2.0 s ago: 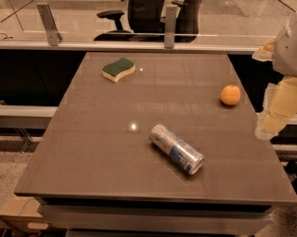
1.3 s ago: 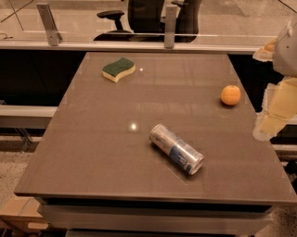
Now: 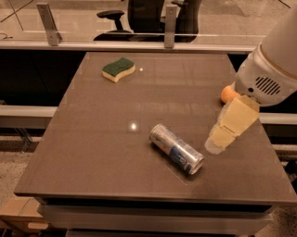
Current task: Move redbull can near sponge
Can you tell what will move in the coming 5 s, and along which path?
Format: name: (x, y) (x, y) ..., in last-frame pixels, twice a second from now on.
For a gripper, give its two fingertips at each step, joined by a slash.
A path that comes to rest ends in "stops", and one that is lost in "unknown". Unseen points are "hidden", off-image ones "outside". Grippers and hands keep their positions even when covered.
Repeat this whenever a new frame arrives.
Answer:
silver and blue redbull can: (176, 149) (176, 149) (176, 149) (176, 149) (176, 149) (176, 149) (176, 149) (176, 149) (176, 149) (178, 148) (181, 144)
robot gripper with yellow fingers: (213, 150)/(232, 86) (202, 150)/(230, 87) (203, 149)/(231, 87) (200, 151)/(230, 89) (191, 160)/(225, 98) (171, 175)/(211, 111) (153, 187)/(198, 123) (146, 180)/(188, 127) (147, 168)/(183, 130) (163, 154)/(178, 139) (168, 149)/(181, 135)

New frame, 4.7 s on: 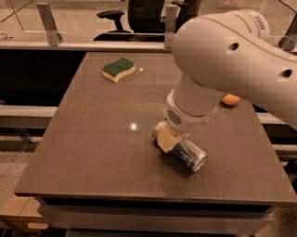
silver and blue redbull can: (180, 146) (182, 143) (181, 132) (177, 115) (168, 95) (152, 83) (139, 72) (137, 63) (137, 55) (142, 52) (152, 53)
robot gripper with yellow fingers: (166, 151)/(180, 138) (168, 148)/(182, 134) (168, 137)/(181, 123) (163, 120)/(176, 107) (155, 100)/(166, 87) (139, 88)/(150, 74) (126, 77)/(136, 64) (125, 68)/(134, 56) (127, 60)/(135, 48) (132, 56)/(140, 45) (142, 58)/(150, 46)

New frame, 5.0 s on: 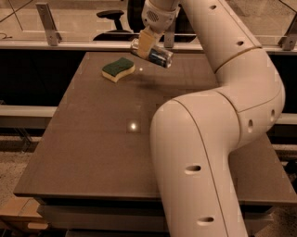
silver and blue redbull can: (152, 53) (160, 66) (163, 76) (162, 82) (160, 83) (150, 83) (145, 78) (143, 75) (143, 76) (145, 79) (144, 79)
robot gripper with yellow fingers: (142, 58)/(150, 46) (152, 71)/(158, 59) (155, 82)/(160, 70) (154, 88)/(158, 76) (151, 89)/(155, 76) (142, 90)/(146, 77) (137, 85)/(141, 72) (134, 82)/(139, 69) (135, 83)/(140, 70) (137, 86)/(141, 73) (136, 85)/(141, 73)

